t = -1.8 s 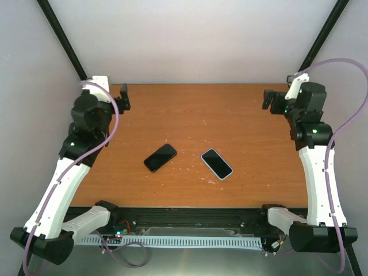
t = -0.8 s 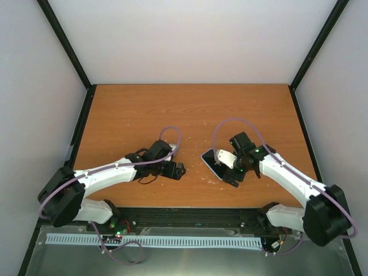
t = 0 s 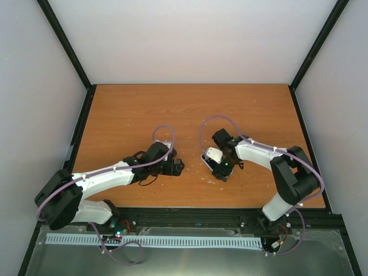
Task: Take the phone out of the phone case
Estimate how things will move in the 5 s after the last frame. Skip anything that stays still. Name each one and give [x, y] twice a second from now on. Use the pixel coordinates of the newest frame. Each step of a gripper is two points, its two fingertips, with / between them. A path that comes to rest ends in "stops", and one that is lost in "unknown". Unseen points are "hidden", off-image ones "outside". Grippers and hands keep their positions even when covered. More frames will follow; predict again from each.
purple phone with black screen: [217, 164] [217, 159] [217, 155] [217, 155] [217, 155] [217, 156] [210, 157] [203, 134] [205, 139] stops
light blue phone case: [217, 164] [217, 159] [217, 155] [217, 155] [217, 155] [217, 156] [210, 157] [203, 134] [205, 139] stops
robot's left gripper: [166, 164]/[184, 166] [168, 164]/[186, 166] [191, 141]/[208, 148] [209, 143]/[225, 154] [217, 149]/[231, 160] [217, 149]/[229, 161] [210, 146]/[223, 157] [199, 122]/[211, 125] [186, 129]/[206, 133] [162, 138]/[183, 138] [162, 144]/[182, 144]
robot's right gripper: [218, 178]/[227, 161] [239, 148]/[254, 137] [250, 127]/[270, 124] [252, 135]/[271, 135] [250, 135]/[270, 135] [250, 136]/[268, 135] [249, 134]/[268, 133] [238, 132]/[252, 125] [229, 141]/[243, 131] [198, 149]/[211, 136] [198, 152]/[210, 136]

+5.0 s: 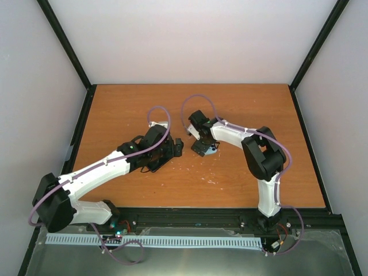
purple phone with black screen: [206, 141] [208, 140] [209, 140] [212, 146] [213, 163] [213, 169] [213, 170] [213, 170] [217, 171] [219, 175] [219, 179]
light blue phone case: [206, 141] [208, 140] [209, 140] [212, 146] [213, 163] [213, 169] [213, 170] [213, 170] [217, 171] [219, 175] [219, 179]
robot's left gripper: [162, 144]/[182, 144] [165, 145]/[185, 145] [167, 144]/[186, 145] [169, 145]/[188, 148] [180, 154]/[190, 165] [191, 163]/[198, 174] [175, 154]/[190, 167] [174, 153]/[189, 165] [188, 167]/[198, 181] [200, 173]/[205, 187] [210, 173]/[212, 182]
robot's right gripper: [199, 151]/[211, 136] [207, 150]/[220, 140] [207, 150]/[219, 141] [210, 153]/[221, 145] [216, 161]/[225, 151] [217, 166]/[229, 153] [210, 180]/[220, 163] [210, 179]/[218, 166] [217, 179]/[224, 166] [218, 182]/[223, 170] [218, 186]/[223, 175]

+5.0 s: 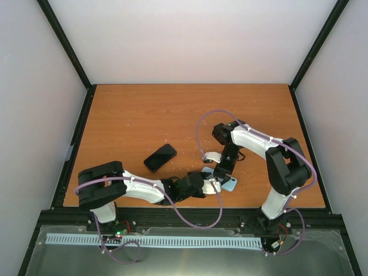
purple phone with black screen: [219, 179] [219, 178] [212, 165] [204, 145] [209, 130] [210, 130] [202, 154] [201, 164] [200, 162] [191, 132] [196, 126]
light blue phone case: [219, 179] [219, 178] [212, 165] [204, 145] [209, 130] [210, 130] [202, 154] [201, 164] [200, 162] [191, 132] [196, 126]
robot's left gripper: [210, 173]/[212, 182] [211, 178]/[211, 182] [202, 163]/[203, 165] [192, 144]/[193, 145] [201, 128]/[202, 129] [201, 128]/[204, 133] [201, 147]/[204, 155] [202, 156]/[203, 159] [200, 153]/[200, 155] [185, 122]/[186, 123] [190, 117]/[190, 117]
robot's right gripper: [218, 186]/[223, 175] [218, 186]/[223, 176] [220, 155]/[226, 143] [221, 146]/[225, 139] [216, 127]/[216, 122] [216, 126]/[216, 125] [206, 152]/[206, 151] [204, 161]/[204, 159] [204, 159]/[204, 152] [226, 129]/[226, 124] [223, 124]/[224, 122]

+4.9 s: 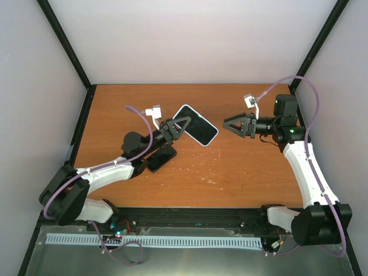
purple phone with black screen: [195, 125] [197, 128] [198, 130] [199, 132] [199, 133] [198, 133] [197, 131] [198, 131] [199, 134] [202, 134] [209, 126]
light blue phone case: [195, 125] [197, 128] [198, 130] [199, 132] [199, 133] [198, 133] [197, 131] [198, 131] [199, 134] [202, 134] [209, 126]
robot's left gripper: [190, 117]/[190, 117] [191, 118]/[191, 119] [192, 121]/[192, 122] [195, 122]/[195, 123] [200, 122]/[199, 123] [198, 123]/[197, 124] [198, 120]/[197, 120] [197, 120]/[196, 121] [202, 126]/[201, 128] [205, 127]/[204, 129] [201, 123]/[207, 130]
robot's right gripper: [223, 125]/[224, 122] [216, 130]/[215, 128] [217, 138]/[216, 136] [218, 141]/[218, 140] [216, 148]/[215, 146] [214, 149]/[214, 147] [213, 145]/[213, 143] [212, 140]/[213, 135] [208, 144]/[210, 139] [209, 143]/[210, 142] [215, 134]/[216, 133]

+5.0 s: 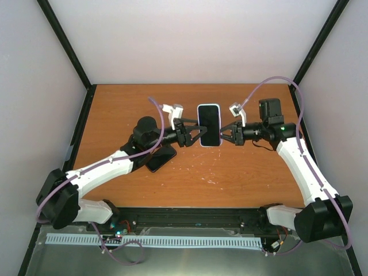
purple phone with black screen: [209, 125] [217, 133] [221, 138] [222, 142] [224, 144] [225, 145] [226, 145] [227, 145] [227, 144] [227, 144] [224, 143]
light blue phone case: [209, 125] [218, 133] [221, 138] [223, 142] [224, 144] [226, 145] [227, 145] [227, 145] [228, 144] [228, 144] [224, 143]
robot's left gripper: [200, 123]/[206, 129] [198, 135]/[209, 140] [212, 147]/[223, 154] [214, 147]/[226, 157] [219, 150]/[230, 160] [220, 155]/[229, 163] [223, 150]/[233, 158] [223, 150]/[233, 159] [223, 150]/[233, 158] [224, 150]/[232, 158] [217, 148]/[226, 157]
robot's right gripper: [216, 133]/[216, 133] [224, 141]/[225, 140] [228, 144]/[229, 144] [227, 148]/[228, 148] [227, 151]/[228, 151] [229, 152]/[230, 152] [230, 152]/[231, 153] [231, 152]/[232, 153] [231, 152]/[233, 153] [231, 152]/[232, 153] [227, 151]/[228, 152]

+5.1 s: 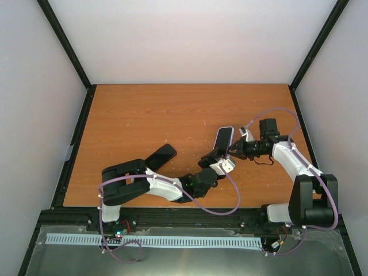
purple phone with black screen: [223, 143] [223, 141] [222, 141] [222, 140] [219, 139] [213, 133] [204, 128] [198, 125] [198, 127] [201, 132] [209, 143]
light blue phone case: [223, 143] [224, 141] [224, 141] [223, 141] [223, 141] [223, 139] [227, 135] [241, 132] [260, 152] [272, 158] [271, 160]
robot's left gripper: [217, 148]/[226, 157] [219, 147]/[226, 155] [215, 147]/[221, 153] [217, 149]/[218, 150] [215, 150]/[216, 151] [213, 150]/[214, 151] [194, 133]/[196, 134] [191, 135]/[193, 135] [191, 137]/[193, 138] [193, 140]/[194, 141] [199, 146]/[201, 147]
robot's right gripper: [226, 151]/[227, 152] [226, 149]/[227, 150] [225, 149]/[225, 150] [223, 148]/[224, 149] [222, 150]/[223, 151] [222, 151]/[223, 151] [229, 142]/[230, 142] [246, 138]/[247, 138] [267, 159]/[269, 159] [277, 165]/[281, 166] [281, 159]/[290, 159]

